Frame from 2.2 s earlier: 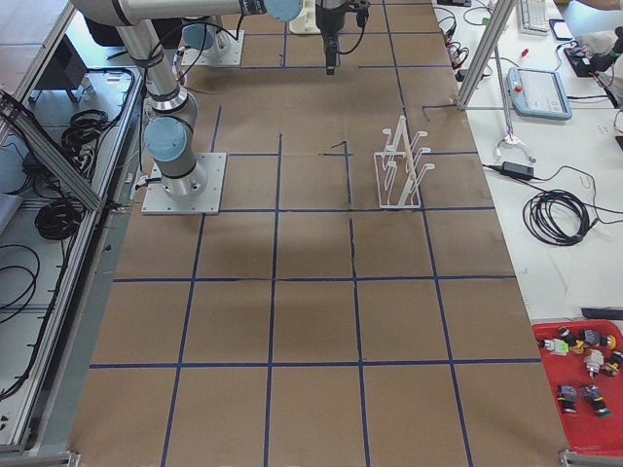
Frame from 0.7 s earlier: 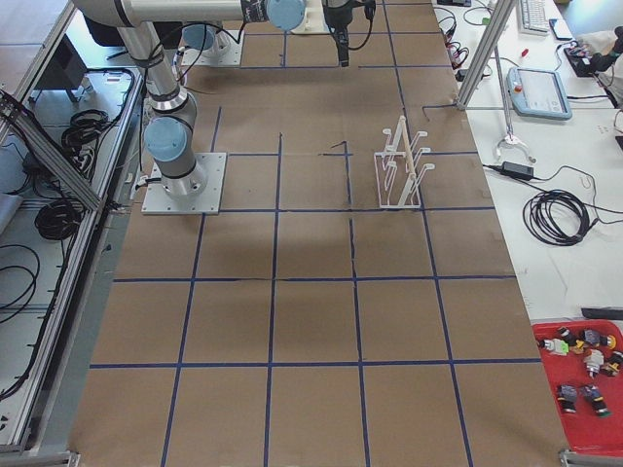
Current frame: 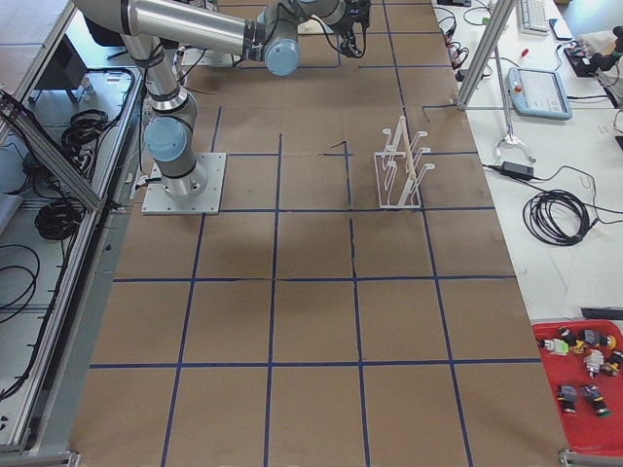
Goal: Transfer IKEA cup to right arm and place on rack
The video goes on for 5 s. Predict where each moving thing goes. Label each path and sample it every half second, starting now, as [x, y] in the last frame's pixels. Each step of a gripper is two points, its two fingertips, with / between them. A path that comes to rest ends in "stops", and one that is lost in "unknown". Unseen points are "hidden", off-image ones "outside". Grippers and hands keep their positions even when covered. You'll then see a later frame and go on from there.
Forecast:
robot's left gripper: outside outside outside [332, 5]/[331, 16] [329, 14]/[329, 25] [326, 14]/[326, 25] [326, 18]/[326, 19] [336, 9]/[336, 9] outside outside outside
robot's right gripper: [361, 23]/[359, 53] [357, 15]/[352, 46] [351, 9]/[344, 40] [347, 15]/[339, 45] [346, 17]/[338, 46] stops

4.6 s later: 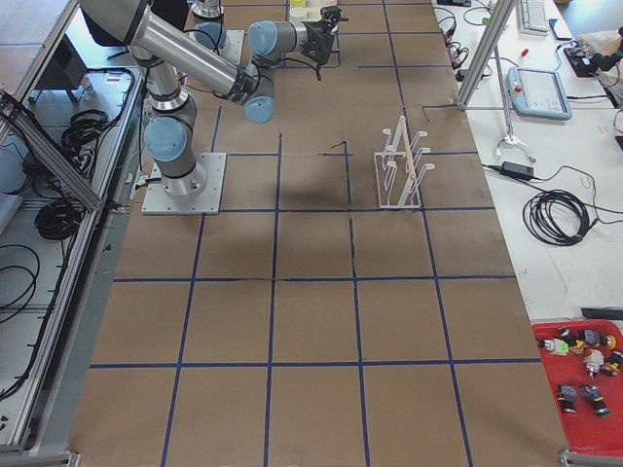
light blue cup: hidden hidden [372, 13] [367, 16] [358, 22] [356, 25] stops
robot's left gripper: outside outside [374, 0]/[374, 0] [356, 15]/[355, 15] [349, 21]/[349, 21] [346, 24]/[346, 24] [346, 24]/[346, 24] [346, 24]/[346, 24] [346, 24]/[346, 24] [350, 23]/[344, 23] [354, 17]/[339, 16]
robot's right gripper: [348, 21]/[339, 50] [348, 22]/[339, 51] [350, 27]/[338, 53] [351, 28]/[338, 52] [356, 28]/[342, 53] [364, 26]/[349, 49] [367, 24]/[352, 47] [368, 22]/[353, 44] [367, 24]/[355, 42] stops

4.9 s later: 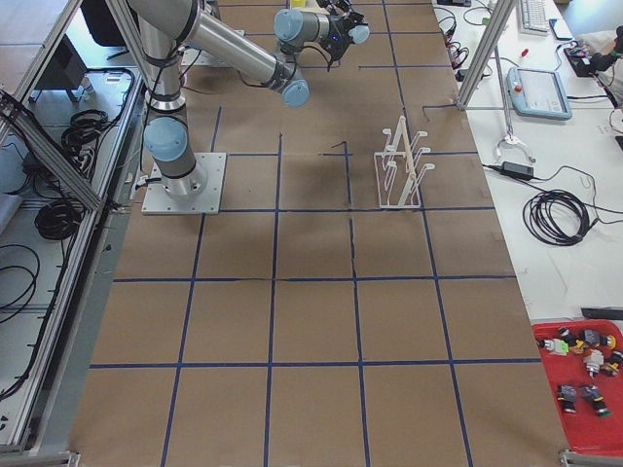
light blue cup: [355, 28] [373, 39] [392, 53] [412, 70] [427, 88] [435, 109] [429, 125] [425, 134] [421, 142] stops
robot's left gripper: [354, 18]/[339, 17] [358, 5]/[345, 4] outside outside outside outside outside outside outside/[296, 7] [300, 12]/[299, 22] [300, 15]/[299, 25]
robot's right gripper: [367, 25]/[356, 41] [379, 30]/[370, 48] [402, 39]/[396, 62] [417, 60]/[415, 81] [440, 74]/[442, 93] [443, 97]/[445, 114] [436, 113]/[438, 130] [434, 117]/[436, 133] [431, 111]/[434, 133] [429, 97]/[432, 119] [413, 60]/[417, 84]

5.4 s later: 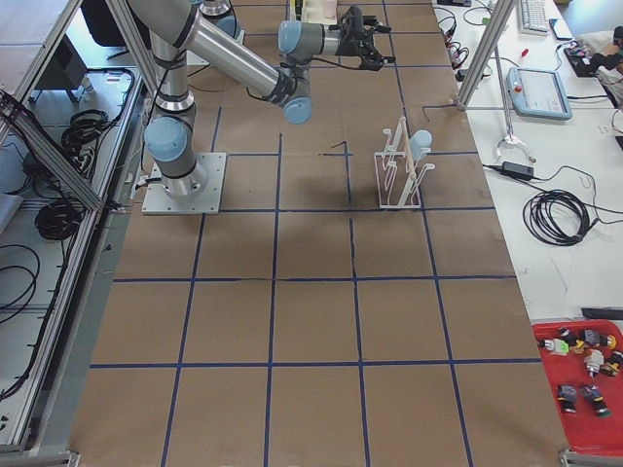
white cup: [299, 18] hidden hidden hidden hidden [369, 4] [365, 7] [358, 12] [351, 17] stops
robot's left gripper: [301, 18]/[300, 23] [310, 4]/[310, 4] outside outside outside outside [354, 3]/[353, 3] [343, 12]/[343, 12] stops
robot's right gripper: [393, 33]/[397, 61] [372, 11]/[375, 42] [361, 11]/[361, 44] [357, 14]/[352, 45] [356, 13]/[348, 42] [357, 15]/[345, 39] [359, 22]/[345, 44] [359, 21]/[344, 43] [353, 19]/[338, 40] [351, 17]/[335, 38] [357, 11]/[340, 32]

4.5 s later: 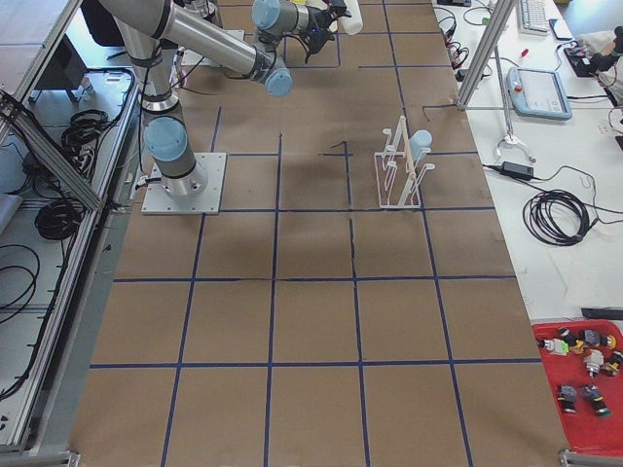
white cup: [350, 18] [350, 18] [350, 18] [350, 18] [350, 18] [352, 18] [353, 18] [366, 30] [384, 45] [400, 71] [415, 99]
robot's left gripper: [343, 13]/[342, 13] [343, 13]/[342, 12] [342, 12]/[342, 12] [342, 12]/[342, 12] [343, 12]/[342, 12] [345, 12]/[340, 12] [350, 8]/[334, 5] outside outside outside outside
robot's right gripper: [351, 17]/[335, 38] [356, 12]/[340, 32] [362, 12]/[345, 32] [364, 13]/[347, 33] [363, 14]/[349, 31] [363, 14]/[350, 29] [364, 13]/[351, 28] [376, 16]/[363, 32] [394, 33]/[382, 51] [413, 63]/[407, 85] [425, 101]/[424, 121]

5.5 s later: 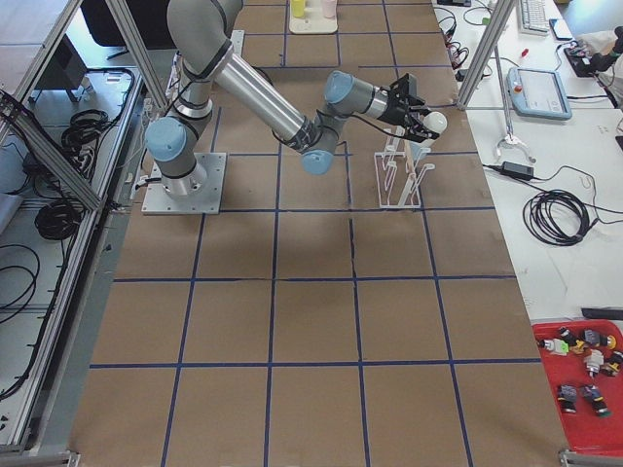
white cup: [430, 127] [434, 140] [438, 152] [435, 163] [429, 172] stops
robot's right gripper: [438, 119]/[439, 137] [448, 134]/[450, 151] [448, 143]/[450, 160] [442, 151]/[444, 167] [438, 150]/[441, 170] [439, 147]/[443, 170] [444, 136]/[447, 159] [422, 124]/[423, 148] [392, 109]/[392, 134] [364, 102]/[363, 124] [343, 71]/[340, 91]

